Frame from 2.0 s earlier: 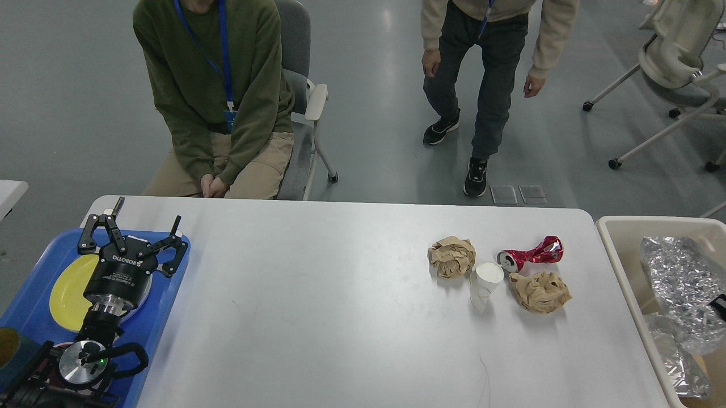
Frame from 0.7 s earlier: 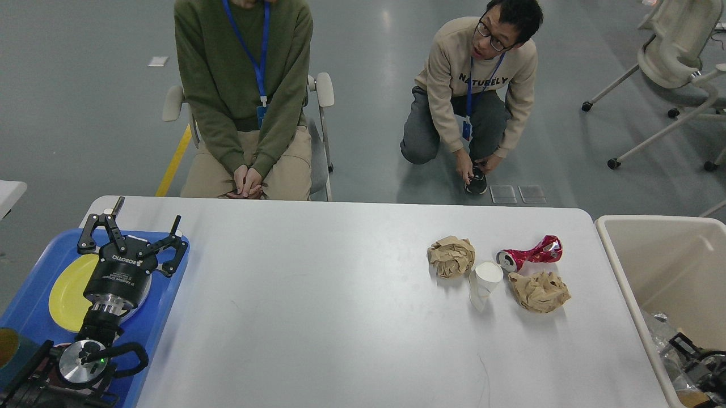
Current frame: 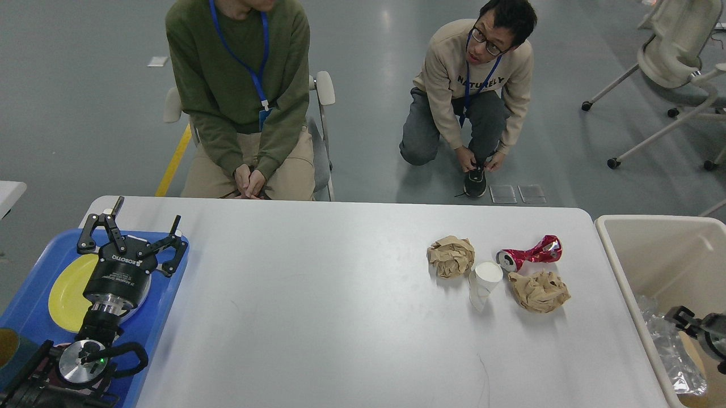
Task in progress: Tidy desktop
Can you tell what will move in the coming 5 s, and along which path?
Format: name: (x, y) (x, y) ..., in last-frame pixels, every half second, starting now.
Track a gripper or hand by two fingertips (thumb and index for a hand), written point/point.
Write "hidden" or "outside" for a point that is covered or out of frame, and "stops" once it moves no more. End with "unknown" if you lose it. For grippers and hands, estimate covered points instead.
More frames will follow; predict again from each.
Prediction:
crumpled brown paper ball: (539, 292) (539, 292) (539, 292) (539, 292) (539, 292) (539, 292) (539, 292) (538, 292) (538, 292) (547, 292) (582, 284)
seated person's left hand: (246, 181)/(244, 194) (245, 169)/(259, 186) (238, 178)/(253, 193) (238, 182)/(250, 194) (240, 182)/(250, 195) (221, 133)/(234, 145) (184, 42)/(204, 52) (238, 30)/(257, 28) (261, 27)/(268, 24) (244, 181)/(248, 193) (240, 185)/(236, 197)
seated person's right hand: (250, 184)/(247, 196) (247, 172)/(235, 183) (242, 180)/(232, 190) (241, 183)/(232, 192) (243, 183)/(236, 194) (243, 185)/(237, 196) (243, 188)/(238, 198) (245, 189)/(240, 199) (244, 189)/(240, 199) (250, 186)/(246, 198) (244, 187)/(239, 198)
robot's right gripper: (680, 327)/outside (609, 258)/(671, 269) (542, 269)/(612, 263) (526, 274)/(596, 271) (532, 235)/(588, 261) (550, 226)/(577, 265) (547, 263)/(580, 299) (525, 274)/(553, 312) (539, 294)/(539, 294) (544, 299)/(544, 299) (590, 282)/(590, 282)

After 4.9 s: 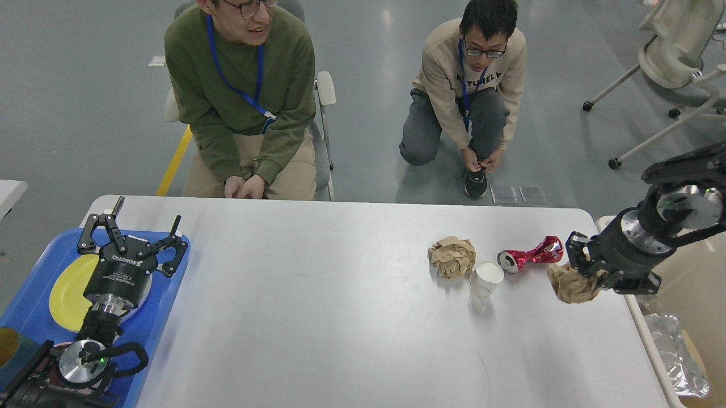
crumpled brown paper ball: (575, 282) (620, 292) (654, 315) (687, 338) (697, 360) (695, 364) (683, 375) hidden hidden hidden hidden
seated person's left hand: (240, 185)/(236, 197) (240, 185)/(236, 197) (241, 185)/(236, 197) (241, 185)/(237, 197) (240, 185)/(236, 197) (240, 185)/(236, 197) (240, 185)/(236, 197) (235, 188)/(230, 199) (256, 187)/(257, 200) (272, 188)/(274, 201) (280, 188)/(282, 201)
seated person's right hand: (244, 187)/(239, 198) (243, 187)/(238, 198) (244, 187)/(239, 198) (245, 187)/(240, 198) (243, 187)/(238, 198) (243, 187)/(238, 198) (243, 187)/(238, 198) (239, 188)/(237, 199) (262, 187)/(264, 200) (277, 187)/(282, 201) (285, 187)/(290, 201)
crouching person's left hand: (475, 163)/(476, 171) (475, 164)/(475, 171) (471, 162)/(469, 169) (466, 160)/(462, 168) (461, 158)/(457, 166) (464, 162)/(461, 170) (466, 162)/(463, 170) (465, 159)/(463, 167) (472, 157)/(469, 165) (485, 145)/(483, 157) (448, 152)/(443, 162)
crouching person's right hand: (483, 163)/(483, 170) (482, 162)/(480, 168) (485, 165)/(484, 171) (488, 167)/(489, 175) (489, 167)/(491, 175) (488, 164)/(490, 171) (488, 164)/(490, 171) (488, 161)/(491, 168) (502, 152)/(506, 159) (540, 123)/(544, 131) (524, 141)/(523, 149)
robot's right gripper: (579, 289)/(579, 289) (636, 295)/(636, 295) outside outside (703, 374)/(703, 374) (688, 358)/outside (704, 347)/outside (695, 315)/outside (623, 233)/(686, 247) (542, 219)/(611, 217) (508, 238)/(575, 231)

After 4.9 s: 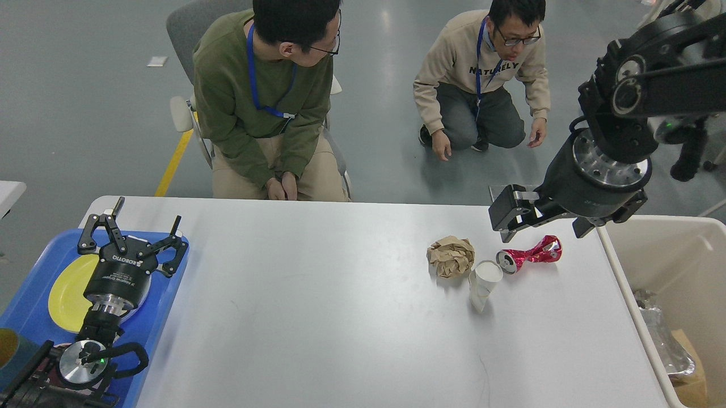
white paper cup: (484, 284) (484, 284) (484, 284) (484, 284) (484, 285) (490, 288) (512, 283) (545, 282) (596, 264) (708, 291) (713, 333)
crouching person's left hand: (449, 151)/(444, 161) (443, 157)/(439, 166) (438, 163)/(434, 171) (441, 164)/(438, 171) (440, 163)/(437, 170) (438, 162)/(434, 170) (438, 160)/(434, 168) (438, 158)/(434, 166) (441, 161)/(438, 170) stops
crouching person's right hand: (532, 138)/(531, 146) (490, 152)/(488, 160) (451, 164)/(448, 172) (451, 163)/(447, 171) (448, 163)/(445, 171) (448, 162)/(445, 170) (445, 163)/(441, 171) (445, 163)/(441, 171) (449, 164)/(445, 171) (455, 173)/(457, 187) (451, 165)/(448, 174)
robot's right gripper: (511, 235)/(578, 228) (496, 232)/(552, 234) (469, 258)/(515, 262) (470, 270)/(514, 273) (475, 276)/(508, 279) (488, 281)/(494, 281) (505, 279)/(505, 279) (534, 275)/(534, 275) (581, 257)/(581, 257) outside outside

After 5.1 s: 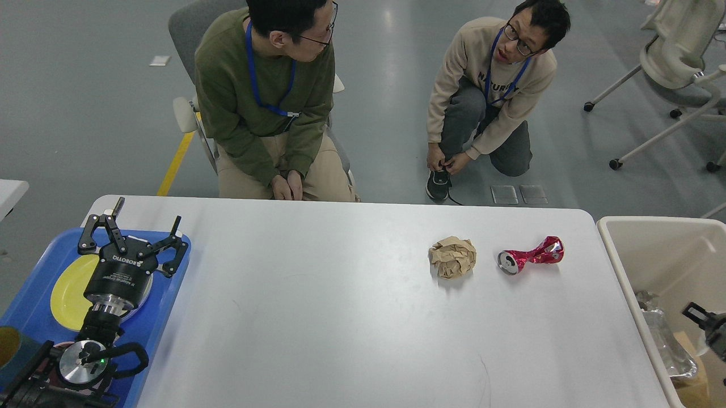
white paper cup: (710, 342) (697, 356) (700, 349) (698, 372) hidden hidden hidden hidden hidden hidden hidden
robot's right gripper: (725, 324)/(725, 324) (699, 348)/(699, 348) (682, 334)/outside (691, 330)/outside (679, 290)/outside (626, 239)/(687, 251) (549, 249)/(617, 252) (517, 244)/(583, 244) (516, 243)/(583, 243) (513, 239)/(579, 242) (506, 245)/(570, 253)

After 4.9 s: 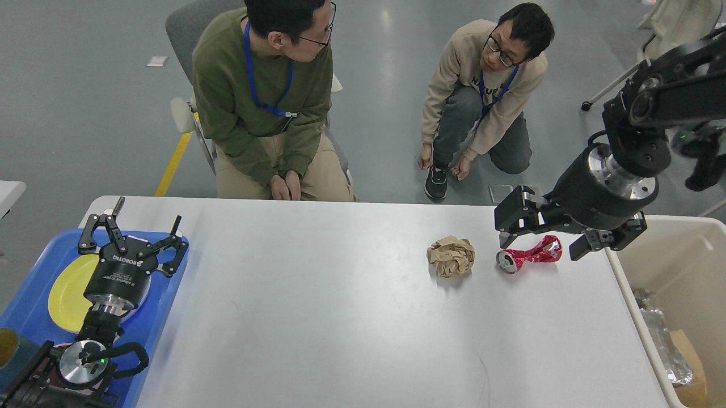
crumpled brown paper ball: (451, 257) (451, 257) (451, 257) (451, 257) (450, 257) (451, 255) (448, 255) (448, 254) (450, 249) (453, 243) (507, 271)
crouching person's left hand: (430, 161)/(424, 169) (437, 164)/(437, 171) (439, 162)/(439, 170) (441, 162)/(439, 170) (432, 158)/(425, 165) (439, 159)/(432, 170) (516, 99)/(518, 107) (522, 120)/(516, 131) (517, 130)/(510, 140) (514, 131)/(507, 142) (511, 134)/(505, 145)
crouching person's right hand: (456, 170)/(457, 179) (445, 164)/(440, 170) (447, 167)/(444, 173) (447, 167)/(444, 173) (454, 169)/(453, 176) (531, 157)/(544, 158) outside (652, 37)/(673, 24) (664, 27)/(681, 15) (679, 15)/(691, 4) (689, 9)/(702, 1)
robot's right gripper: (507, 244)/(572, 253) (501, 245)/(565, 253) (499, 255)/(560, 265) (470, 216)/(504, 250) (429, 240)/(456, 272) (430, 243)/(457, 272) (441, 244)/(469, 271) (444, 250)/(459, 266) (452, 264)/(452, 264) (457, 249)/(457, 249) (516, 275)/(516, 275)

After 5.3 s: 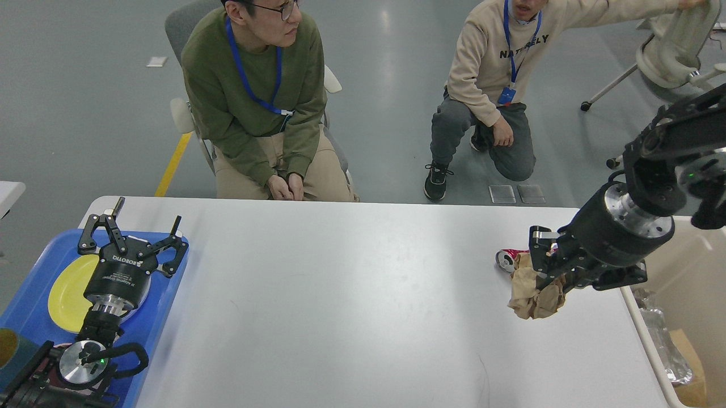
crumpled brown paper ball: (538, 287) (576, 258) (622, 262) (681, 302) (679, 340) (687, 347) (693, 354) (691, 364) hidden hidden hidden
robot's right gripper: (550, 287)/(550, 287) (587, 259)/(587, 259) (639, 260)/(639, 260) (701, 307)/(701, 307) (678, 349)/(678, 349) (687, 357)/(687, 357) (691, 340)/outside (702, 338)/outside (676, 315)/(723, 349) (626, 246)/(686, 262) (546, 236)/(617, 242)

